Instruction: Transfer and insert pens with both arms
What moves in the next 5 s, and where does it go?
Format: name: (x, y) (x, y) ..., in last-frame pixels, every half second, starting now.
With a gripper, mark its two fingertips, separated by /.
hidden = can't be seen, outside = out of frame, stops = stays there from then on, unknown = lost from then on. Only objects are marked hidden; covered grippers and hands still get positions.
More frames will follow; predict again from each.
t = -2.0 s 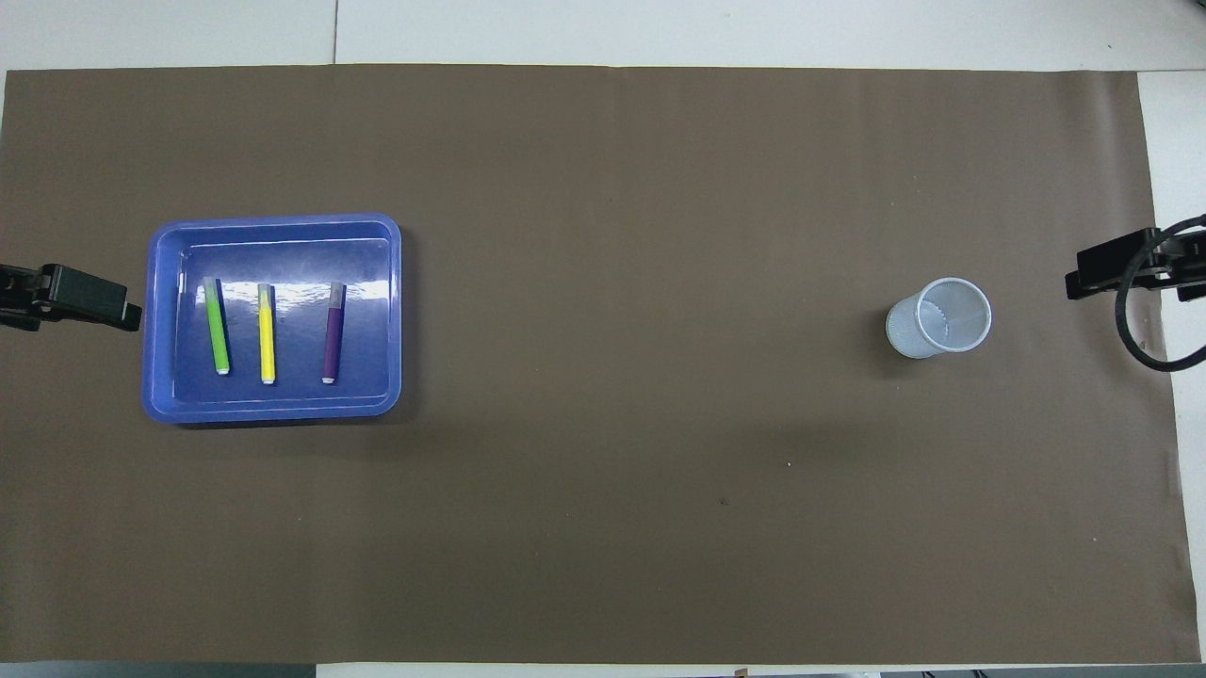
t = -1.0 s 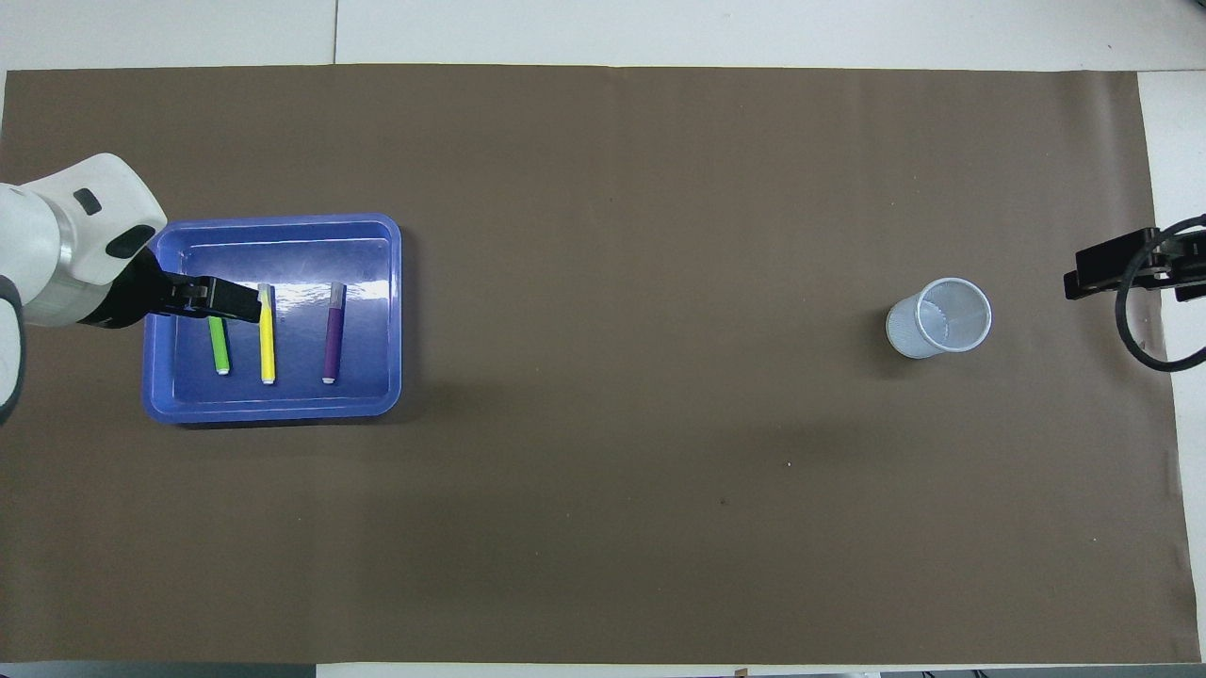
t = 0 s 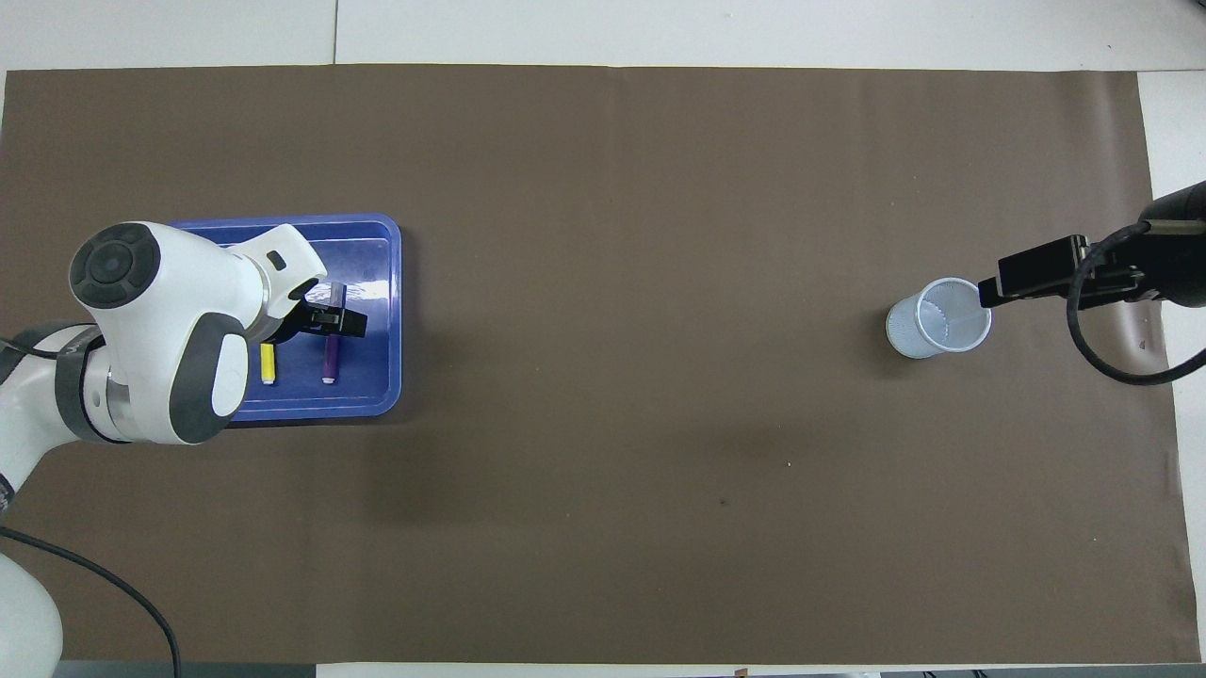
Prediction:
purple pen: (334, 333) (334, 333) (334, 332) (364, 316) (431, 298) (505, 277) (562, 288) (568, 292) (568, 294) (567, 296) (599, 292)
robot's left gripper: (355, 326)/(290, 318) (361, 325)/(317, 320) (342, 319)/(331, 317) (328, 291)/(316, 293) (427, 270)/(417, 280) (499, 258)/(494, 272) (561, 276)/(556, 290) (561, 287)/(556, 301) (557, 283)/(552, 298) (555, 281)/(549, 297) (533, 245)/(490, 311)
robot's right gripper: (1067, 297)/(981, 293) (907, 317)/(840, 290) (790, 321)/(733, 280) (674, 326)/(634, 272) (622, 344)/(581, 290) (615, 336)/(581, 288) (597, 331)/(570, 294) (606, 321)/(581, 287) (600, 317)/(583, 295) (594, 312)/(586, 301) (623, 304)/(614, 295)

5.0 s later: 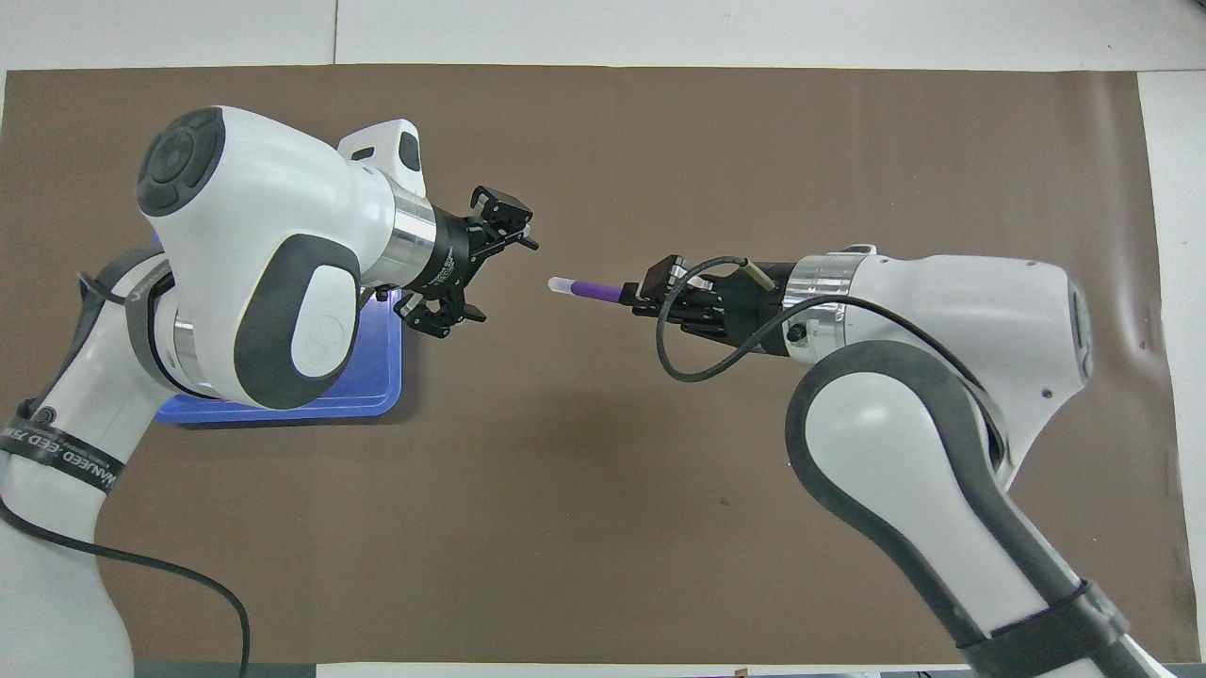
purple pen: (601, 292) (811, 291) (961, 282) (970, 307) (957, 319) (948, 325) (945, 327) (944, 328) (944, 328) hidden hidden
yellow pen: hidden (266, 333) (266, 333) (266, 333) (266, 333) (266, 323) (320, 316) (417, 303) (521, 283) (590, 268) (628, 289)
robot's left gripper: (527, 243)/(481, 309) (433, 269)/(366, 298) (315, 290)/(248, 296) (290, 324)/(227, 322) (289, 331)/(255, 330) (273, 322)/(262, 322) (300, 295)/(289, 300) (417, 282)/(409, 292) (518, 268)/(514, 281) (581, 254)/(580, 268) (617, 275)/(615, 289)
robot's right gripper: (635, 302)/(625, 294) (851, 287)/(836, 287) (1009, 268)/(992, 275) (1013, 303)/(998, 309) (989, 316)/(975, 322) (988, 318)/(971, 325) (1018, 285)/(948, 311) (873, 302)/(809, 291) (762, 299)/(725, 251) (678, 319)/(645, 268) (679, 312)/(651, 267)

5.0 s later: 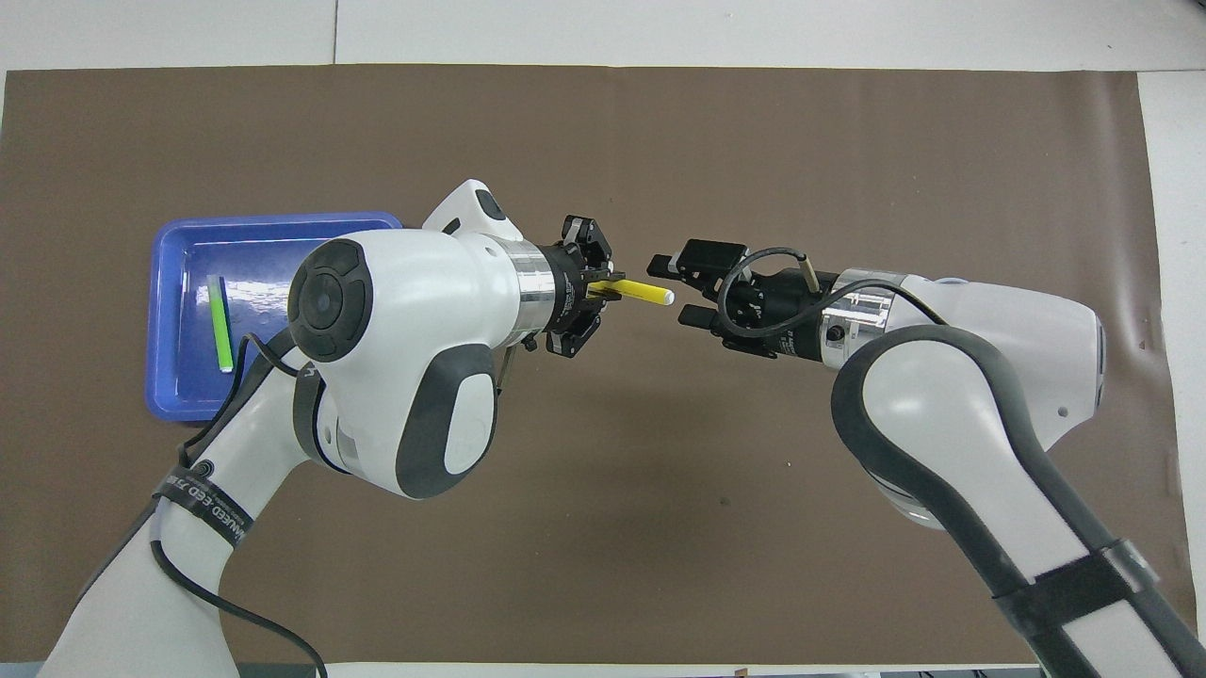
yellow pen: (627, 288) (639, 298) (641, 298) (635, 294) (628, 288) (676, 285) (818, 288) (957, 276) (971, 289) (957, 303) (950, 310)
robot's left gripper: (615, 274)/(613, 288) (630, 284)/(627, 298) (628, 282)/(626, 296) (625, 277)/(622, 292) (624, 276)/(622, 291) (588, 249)/(560, 314) (459, 251)/(401, 298) (321, 281)/(255, 297) (256, 309)/(193, 320) (255, 322)/(204, 333) (229, 326)/(218, 329)
robot's right gripper: (679, 313)/(651, 267) (672, 309)/(649, 272) (665, 307)/(646, 278) (657, 306)/(645, 289) (655, 303)/(647, 292) (675, 301)/(666, 292) (849, 285)/(835, 283) (1032, 257)/(1017, 267) (1004, 270)/(989, 279) (1000, 286)/(986, 296) (1008, 277)/(966, 306)

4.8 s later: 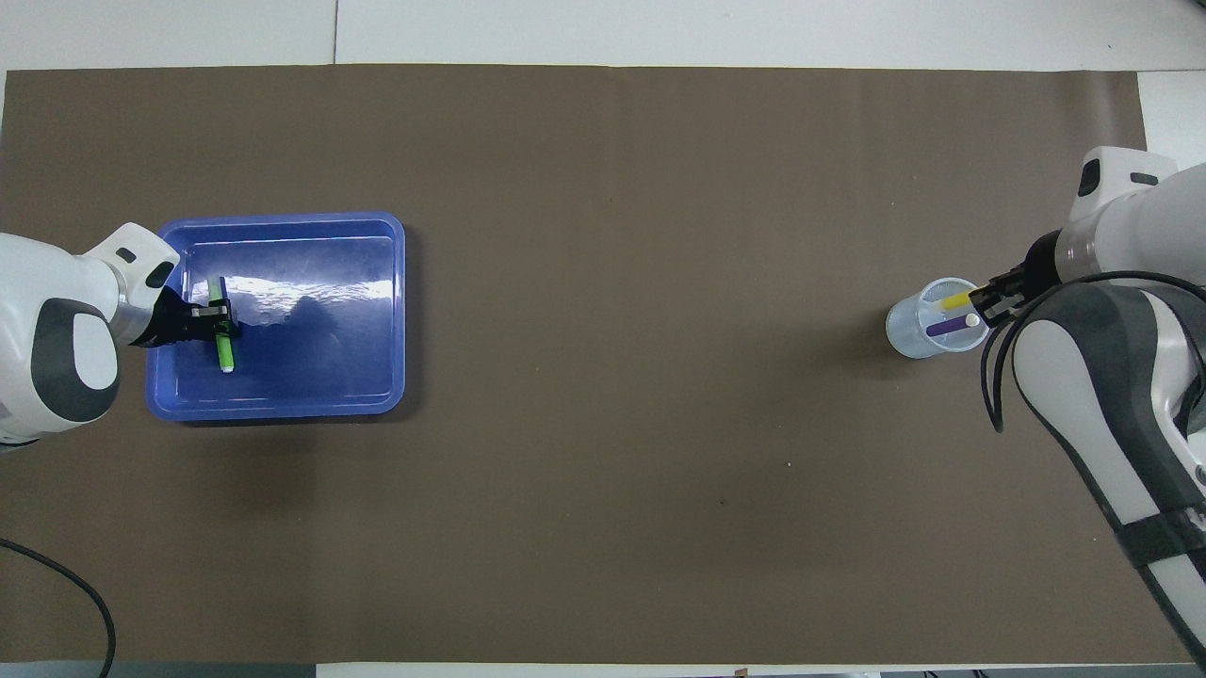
yellow pen: (952, 303) (948, 317) (948, 330) hidden hidden hidden hidden hidden hidden (961, 324) (961, 324)
green pen: (220, 324) (226, 314) (261, 305) (434, 282) (563, 274) (621, 260) (631, 265) (637, 267) (636, 269) (764, 288) (915, 308)
robot's left gripper: (234, 327)/(213, 331) (224, 322)/(212, 324) (264, 291)/(251, 299) (440, 269)/(433, 283) (563, 261)/(559, 277) (621, 245)/(620, 262) (640, 257)/(638, 274) (635, 251)/(633, 268) (642, 247)/(636, 283) (567, 242)/(522, 311) (415, 271)/(350, 312)
robot's right gripper: (994, 287)/(975, 300) (1032, 260)/(966, 304) (931, 267)/(866, 284) (790, 288)/(727, 265) (730, 276)/(693, 224) (683, 290)/(650, 239) (677, 284)/(653, 246) (669, 276)/(662, 265) (665, 277)/(658, 266) (791, 280)/(779, 275) (960, 299)/(946, 301)

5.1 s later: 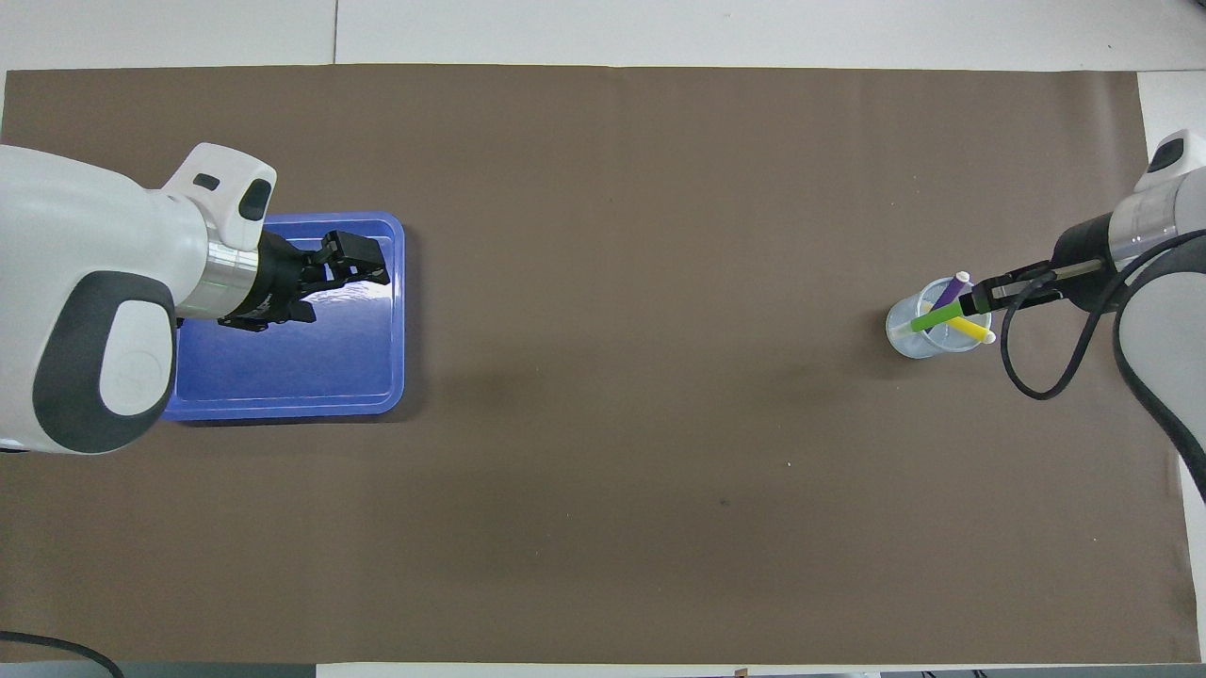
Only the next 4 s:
green pen: (948, 313) (977, 308) (981, 312) (964, 316) (946, 309) stops
robot's left gripper: (379, 274)/(313, 309) (240, 291)/(161, 306) (147, 296)/(55, 304) (108, 317)/(9, 322) (119, 327)/(20, 329) (118, 325)/(19, 327) (115, 312)/(16, 313) (111, 306)/(9, 306) (112, 305)/(10, 305)
robot's right gripper: (979, 303)/(965, 306) (1025, 298)/(1010, 304) (1020, 294)/(1007, 302) (1019, 297)/(994, 311) (1088, 254)/(1012, 298) (1157, 283)/(1066, 322) (1174, 298)/(1077, 327) (1170, 314)/(1065, 320) (1179, 320)/(1073, 319)

